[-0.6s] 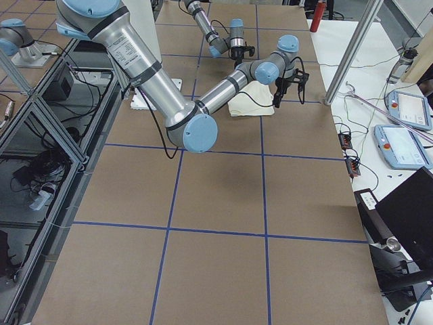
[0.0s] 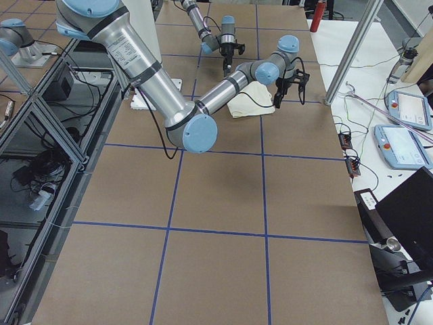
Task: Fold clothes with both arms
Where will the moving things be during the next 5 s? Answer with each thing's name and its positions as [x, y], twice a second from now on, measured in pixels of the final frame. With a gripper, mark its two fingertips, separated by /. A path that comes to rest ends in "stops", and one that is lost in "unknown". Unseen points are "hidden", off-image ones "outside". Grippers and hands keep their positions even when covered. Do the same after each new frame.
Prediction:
robot's left gripper: [226, 78]/[228, 74] [219, 75]/[221, 71] [224, 74]/[227, 72] [226, 76]/[229, 76] [227, 78]/[229, 78] [227, 79]/[229, 79] [227, 79]/[227, 79] [226, 76]/[226, 76] [224, 72]/[224, 72] [232, 64]/[233, 65] [259, 29]/[258, 34]
robot's right gripper: [284, 95]/[277, 108] [285, 95]/[278, 108] [282, 95]/[276, 108] [282, 95]/[276, 108] [281, 97]/[275, 110] [281, 97]/[275, 111] [281, 99]/[275, 112] [280, 99]/[274, 112] [280, 100]/[274, 113] [282, 102]/[277, 116] [288, 123]/[287, 138]

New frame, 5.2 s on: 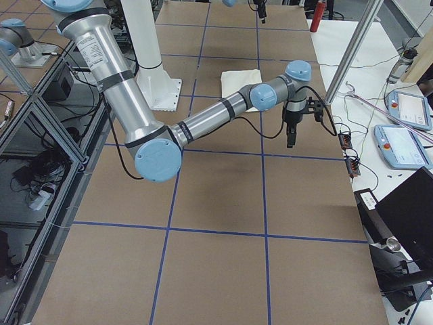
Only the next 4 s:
robot's left gripper: [265, 16]/[264, 23] outside outside outside outside outside/[241, 0] stops
robot's right gripper: [288, 133]/[289, 149] [272, 175]/[277, 196] [245, 199]/[248, 222] [240, 201]/[242, 225] [232, 206]/[233, 231] [232, 207]/[232, 232] [231, 208]/[231, 232] [226, 210]/[225, 235] [227, 210]/[226, 235]

